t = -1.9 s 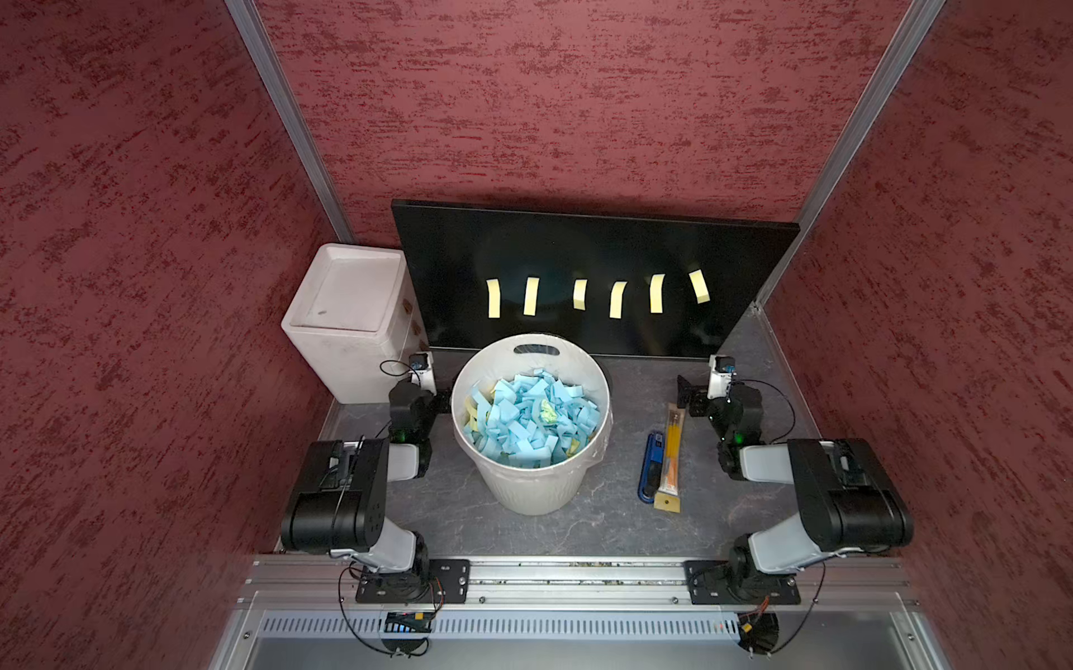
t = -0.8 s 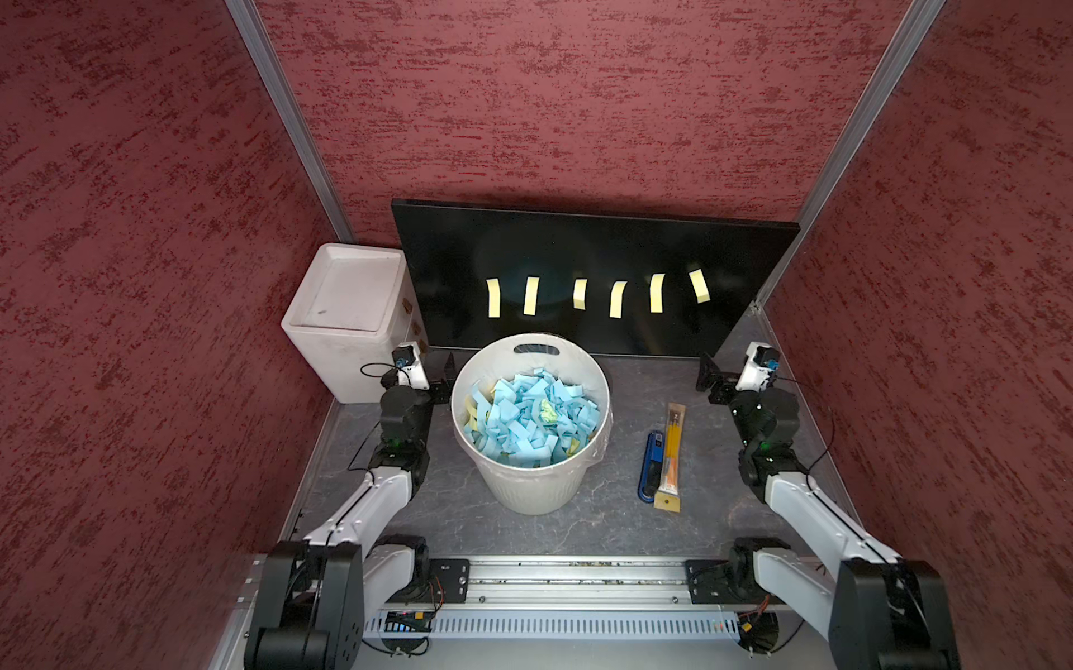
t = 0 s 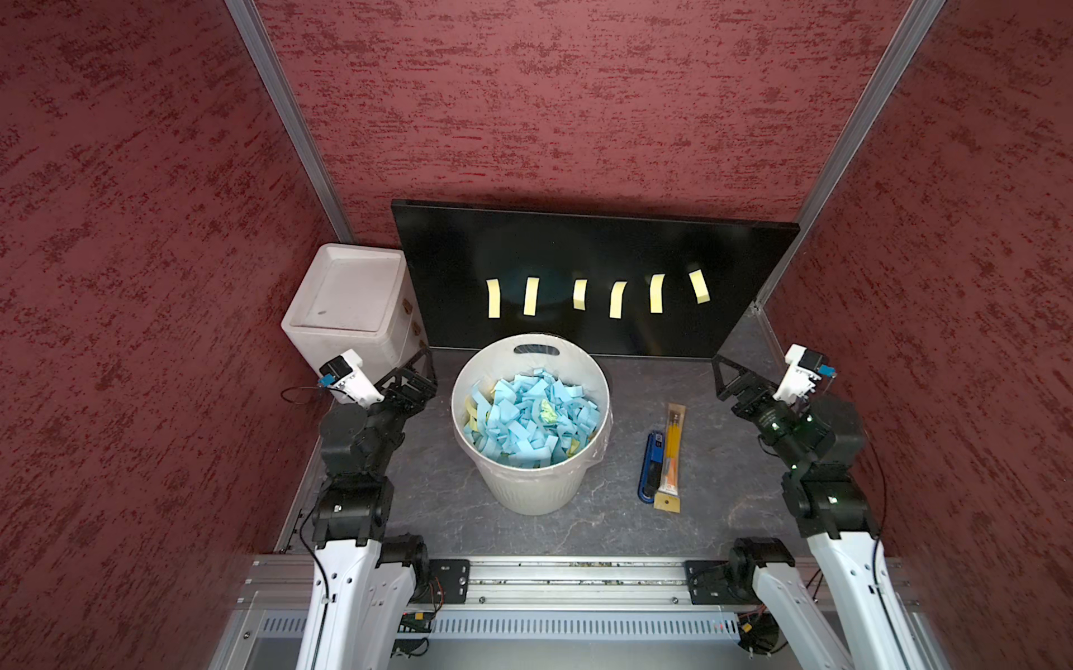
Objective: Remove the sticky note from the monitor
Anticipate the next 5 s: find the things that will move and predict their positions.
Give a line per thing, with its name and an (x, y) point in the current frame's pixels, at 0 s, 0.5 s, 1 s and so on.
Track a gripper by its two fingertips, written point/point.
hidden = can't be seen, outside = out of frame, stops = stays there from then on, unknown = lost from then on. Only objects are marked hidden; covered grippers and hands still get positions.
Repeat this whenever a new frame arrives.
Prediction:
yellow sticky note: (699, 286) (699, 286) (699, 286) (700, 286) (700, 286) (703, 288) (703, 301) (668, 333) (627, 357) (586, 378) (560, 389)
robot's left gripper: (400, 369)/(429, 350) (413, 375)/(438, 356) (416, 377)/(439, 358) (426, 369)/(445, 352) (429, 363)/(447, 350) (429, 364)/(447, 352) (442, 354)/(455, 356) (449, 349)/(458, 362) (449, 351)/(458, 355) (449, 356)/(459, 352) (450, 364)/(459, 353)
robot's right gripper: (714, 357)/(740, 371) (721, 322)/(738, 335) (698, 292)/(704, 311) (694, 285)/(698, 301) (694, 287)/(697, 297) (701, 293)/(701, 293) (702, 309)/(702, 309) (664, 340)/(664, 340) (617, 376)/(617, 376) (573, 393)/(575, 392) (554, 400)/(571, 385)

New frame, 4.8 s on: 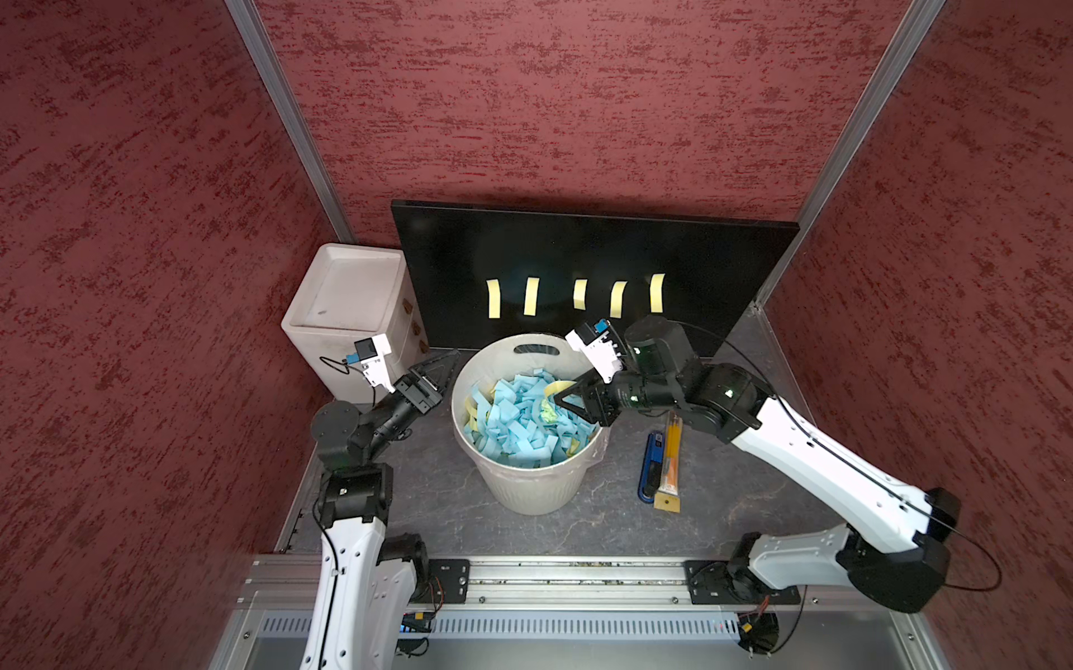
yellow sticky note: (562, 390) (557, 386) (552, 382) (546, 377) (542, 374) (548, 374) (558, 368) (564, 364) (564, 379) (564, 393) (565, 392)
robot's left gripper: (449, 361)/(459, 353) (448, 365)/(457, 353) (447, 365)/(457, 354) (470, 358)/(480, 354) (512, 368)/(522, 364) (526, 366)/(529, 365) (528, 368)/(541, 367) (540, 370)/(550, 369) (545, 369)/(546, 369) (533, 367)/(550, 365) (524, 364)/(539, 352)
robot's right gripper: (556, 400)/(567, 390) (555, 396)/(577, 376) (547, 400)/(568, 381) (531, 395)/(549, 378) (526, 392)/(543, 377) (532, 392)/(550, 376) (541, 383)/(563, 367) (544, 379)/(567, 364) (548, 377)/(570, 362) (560, 376)/(584, 359) (591, 362)/(621, 347)

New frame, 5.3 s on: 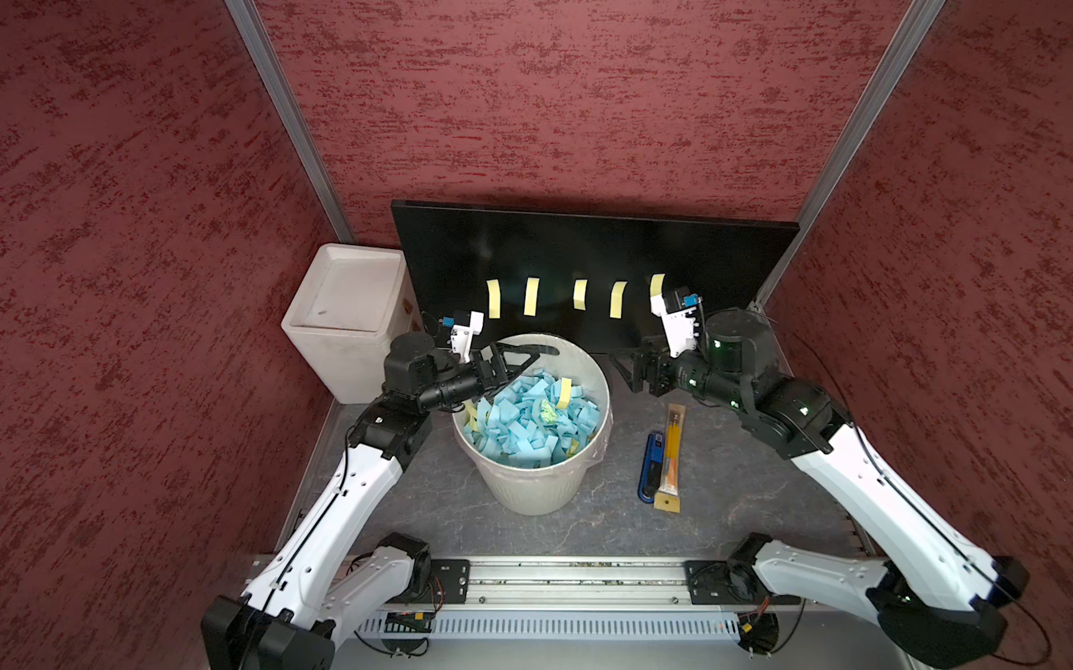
yellow sticky note: (655, 293) (655, 293) (655, 293) (655, 293) (655, 294) (653, 297) (650, 301) (649, 303) (631, 323) (603, 348) (581, 377)
robot's left gripper: (521, 368)/(537, 354) (500, 374)/(525, 359) (496, 372)/(524, 362) (497, 362)/(526, 355) (488, 359)/(517, 354) (485, 358)/(514, 353) (484, 358)/(513, 353) (480, 358)/(510, 353) (478, 359)/(508, 352) (463, 359)/(494, 350) (451, 364)/(482, 352)
robot's right gripper: (611, 353)/(644, 341) (637, 334)/(667, 333) (651, 307)/(672, 316) (649, 297)/(661, 306) (653, 304)/(661, 311) (658, 307)/(662, 310) (657, 308)/(658, 308) (655, 320)/(655, 320) (643, 333)/(643, 333) (602, 361)/(603, 361) (562, 391)/(563, 390)

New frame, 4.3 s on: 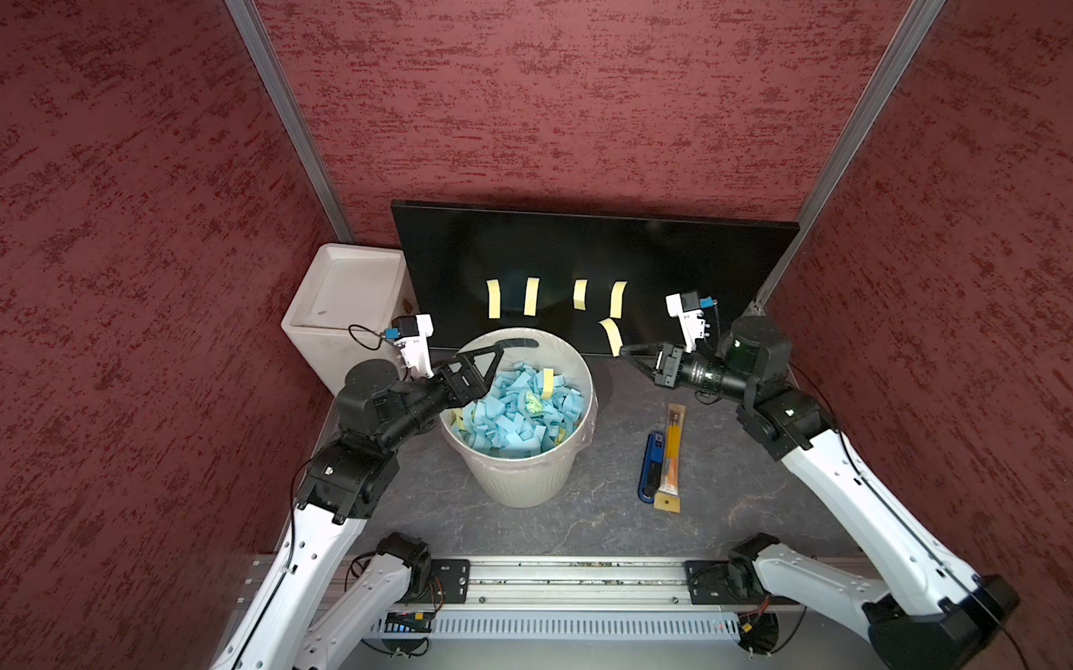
yellow sticky note: (612, 337) (590, 366) (567, 395) (545, 424) stops
yellow sticky note: (617, 300) (617, 300) (617, 300) (617, 300) (617, 300) (617, 300) (617, 300) (617, 300) (618, 301) (619, 307) (591, 335)
robot's left gripper: (470, 358)/(501, 349) (454, 362)/(485, 351) (449, 366)/(480, 355) stops
robot's right gripper: (620, 351)/(620, 351) (576, 380)/(576, 379) (552, 403)/(558, 397) (559, 398)/(573, 386) (602, 355)/(624, 347) (625, 320)/(642, 324) (612, 310)/(622, 317) (615, 310)/(618, 313) (618, 315)/(619, 315) (621, 322)/(622, 322) (595, 349)/(595, 349)

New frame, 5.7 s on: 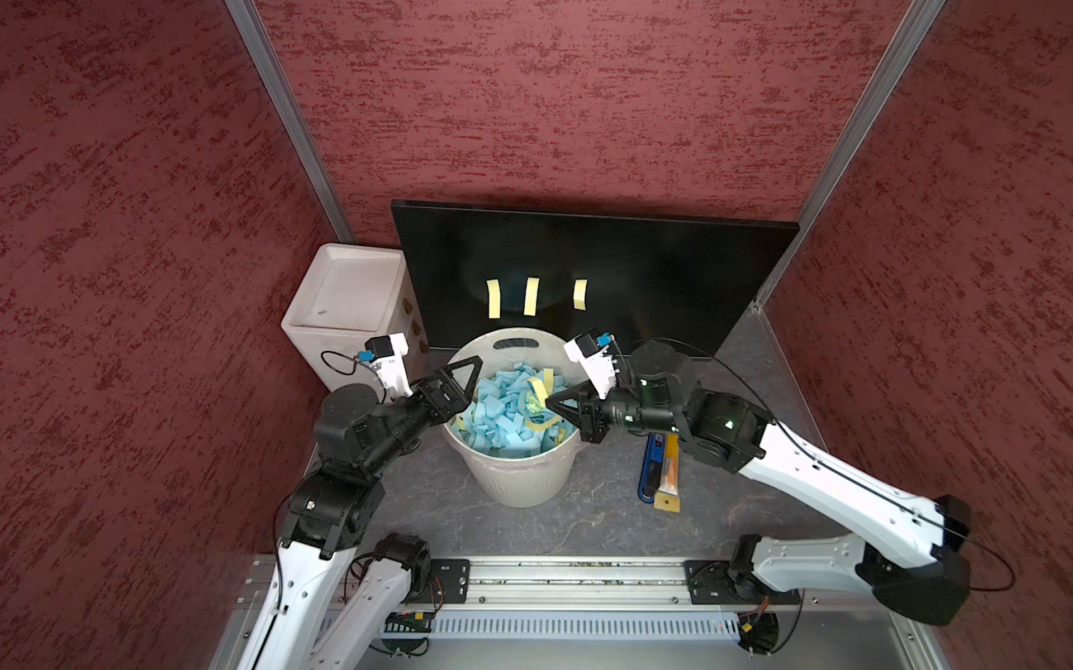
yellow sticky note: (540, 390) (523, 452) stops
yellow sticky note: (580, 295) (580, 295) (580, 295) (580, 294) (580, 292) (580, 291) (580, 291) (580, 293) (582, 298) (578, 310) (545, 360)
robot's right gripper: (547, 403)/(548, 402) (544, 406)/(555, 396) (564, 362)/(586, 350) (589, 308)/(608, 311) (580, 295)/(591, 304) (579, 297)/(587, 304) (581, 304)/(586, 309) (584, 306)/(585, 307) (587, 316)/(588, 316) (583, 325)/(583, 325) (548, 372)/(549, 371)

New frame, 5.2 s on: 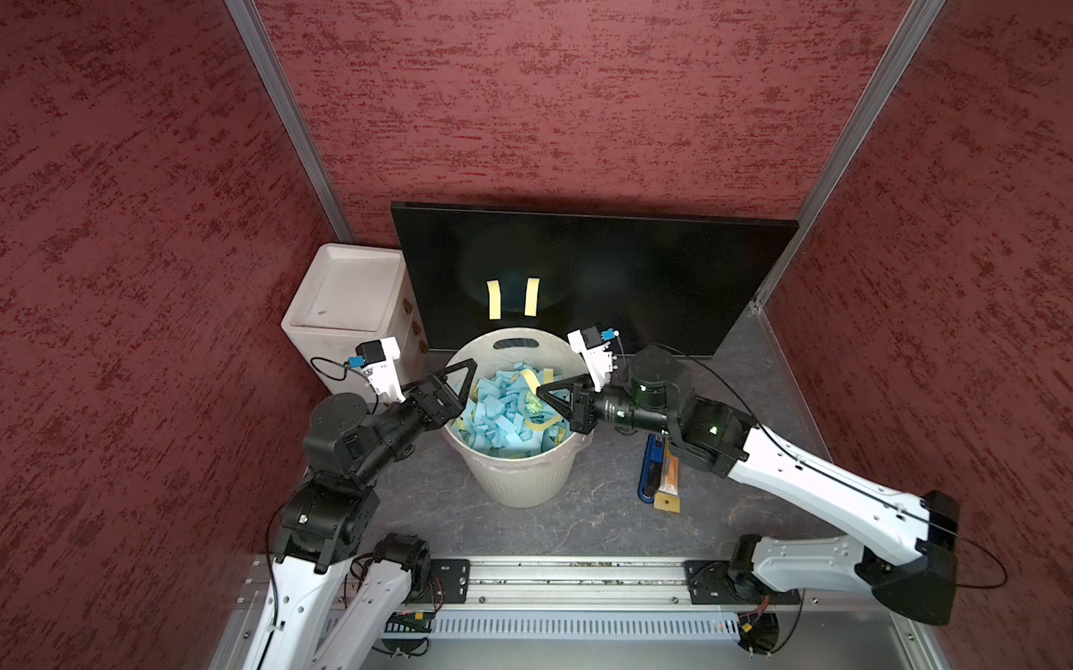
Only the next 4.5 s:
yellow sticky note: (531, 380) (528, 420) (525, 452) stops
robot's left gripper: (446, 374)/(474, 363) (450, 369)/(478, 355) (461, 341)/(490, 328) (478, 325)/(506, 313) (486, 315)/(505, 305) (486, 314)/(503, 303) (490, 314)/(500, 308) (494, 312)/(496, 311) (492, 318)/(493, 318) (497, 334)/(498, 334)
robot's right gripper: (538, 391)/(539, 391) (531, 409)/(539, 402) (537, 405)/(549, 395) (552, 406)/(564, 396) (564, 409)/(576, 400) (564, 410)/(577, 400) (564, 411)/(577, 401) (564, 411)/(578, 401) (565, 411)/(580, 400) (575, 410)/(602, 392)

